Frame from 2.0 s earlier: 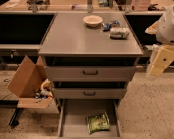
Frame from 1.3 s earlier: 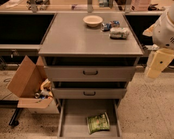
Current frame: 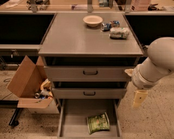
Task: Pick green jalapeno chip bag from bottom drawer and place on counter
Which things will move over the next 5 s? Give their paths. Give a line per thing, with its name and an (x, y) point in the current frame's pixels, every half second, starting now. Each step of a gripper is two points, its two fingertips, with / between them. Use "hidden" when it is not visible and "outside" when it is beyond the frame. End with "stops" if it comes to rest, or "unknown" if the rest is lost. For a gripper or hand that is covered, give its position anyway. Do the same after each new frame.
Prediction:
robot gripper with yellow fingers: (125, 71)/(135, 108) (122, 76)/(132, 113) (116, 87)/(127, 121) (112, 96)/(121, 127) (110, 100)/(119, 130) (102, 106)/(112, 133) (98, 111)/(108, 136) (97, 111)/(107, 135) (94, 110)/(104, 133) (93, 109)/(103, 131) (93, 108)/(102, 129)

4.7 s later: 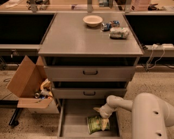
green jalapeno chip bag: (98, 124) (98, 124) (98, 124) (98, 124) (98, 124) (99, 124) (100, 124) (103, 121) (105, 121) (104, 118) (102, 115)
robot gripper with yellow fingers: (94, 108)/(103, 130) (93, 108)/(102, 129) (93, 110)/(101, 128) (94, 113)/(100, 127) (95, 116)/(99, 126) (97, 117)/(98, 124) (98, 118)/(99, 122) (102, 116)/(103, 120) (105, 117)/(106, 121) (103, 114)/(104, 118) (102, 110)/(103, 115)

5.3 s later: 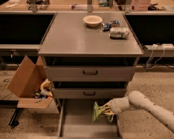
green jalapeno chip bag: (101, 113) (100, 102) (98, 94) (97, 88) (95, 78) (91, 64) (88, 56) (85, 41) (86, 35) (87, 31) (89, 32)
robot gripper with yellow fingers: (100, 108)/(103, 113) (99, 97)/(102, 102) (98, 89)/(101, 94) (96, 82)/(99, 87) (94, 71)/(97, 77) (91, 57)/(94, 64) (86, 49)/(89, 55) (85, 35)/(87, 41) (87, 28)/(87, 33) (88, 24)/(88, 29) (90, 24)/(90, 30)

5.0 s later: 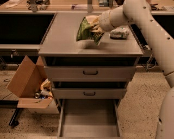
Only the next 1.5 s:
green jalapeno chip bag: (89, 32) (88, 34) (87, 36) (86, 35)
robot gripper with yellow fingers: (90, 24)/(90, 30) (89, 25)/(90, 34) (88, 22)/(90, 43) (91, 9)/(94, 42)

